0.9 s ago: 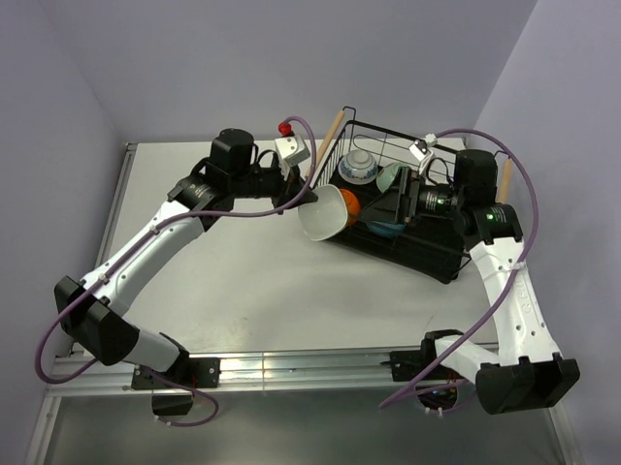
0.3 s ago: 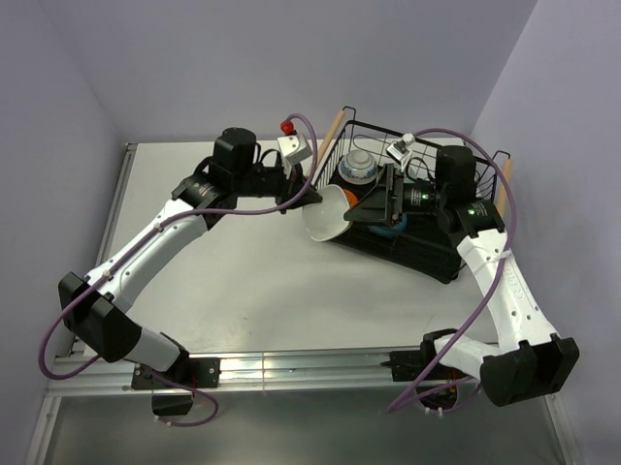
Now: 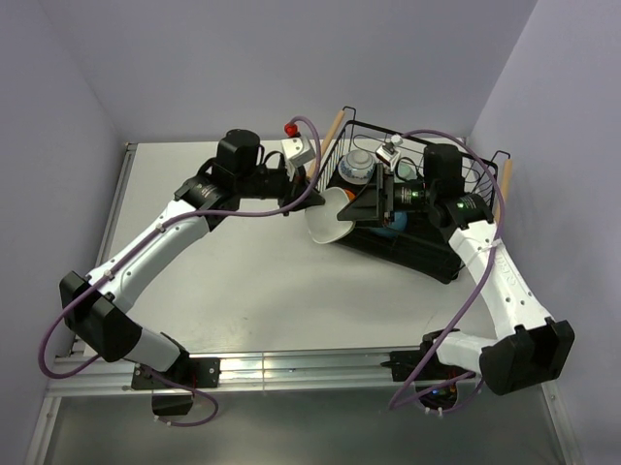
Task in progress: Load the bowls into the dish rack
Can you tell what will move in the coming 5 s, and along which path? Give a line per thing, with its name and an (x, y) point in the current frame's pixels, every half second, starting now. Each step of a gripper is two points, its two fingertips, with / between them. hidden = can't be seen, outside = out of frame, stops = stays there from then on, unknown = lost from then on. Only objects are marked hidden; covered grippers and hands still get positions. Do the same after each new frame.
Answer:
lime green bowl with white interior: (329, 215) (331, 214) (336, 206) (372, 190) (417, 193) (450, 207) (453, 220) (450, 227) (446, 231) (438, 233) (438, 233)
robot's left gripper: (324, 200)/(324, 200) (325, 198)/(325, 198) (320, 186)/(329, 204) (290, 158)/(308, 178) (260, 154)/(284, 170) (245, 167)/(273, 176) (235, 176)/(265, 184) (230, 177)/(262, 184) stops
robot's right gripper: (338, 215)/(344, 222) (337, 213)/(342, 218) (341, 206)/(346, 211) (365, 187)/(374, 192) (410, 191)/(428, 197) (442, 203)/(464, 208) (445, 219)/(467, 219) (441, 226)/(462, 224) (437, 230)/(458, 229) (421, 238)/(454, 234) (416, 232)/(450, 230)

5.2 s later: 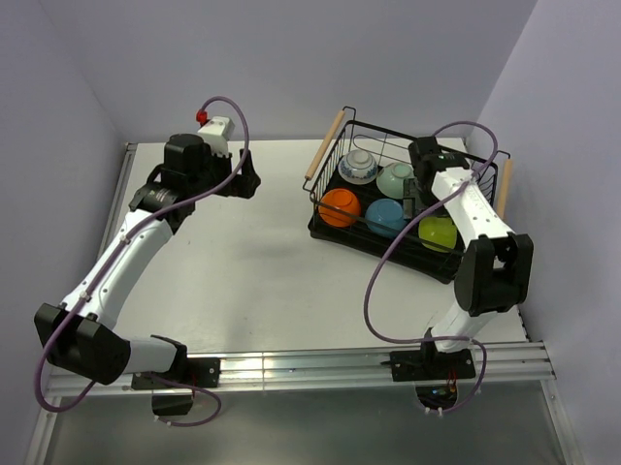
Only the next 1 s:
robot's left gripper: (227, 173)/(259, 180) (235, 163)/(266, 171) (230, 207)/(258, 217)
robot's right gripper: (418, 223)/(452, 222) (408, 180)/(445, 180) (356, 235)/(381, 222)

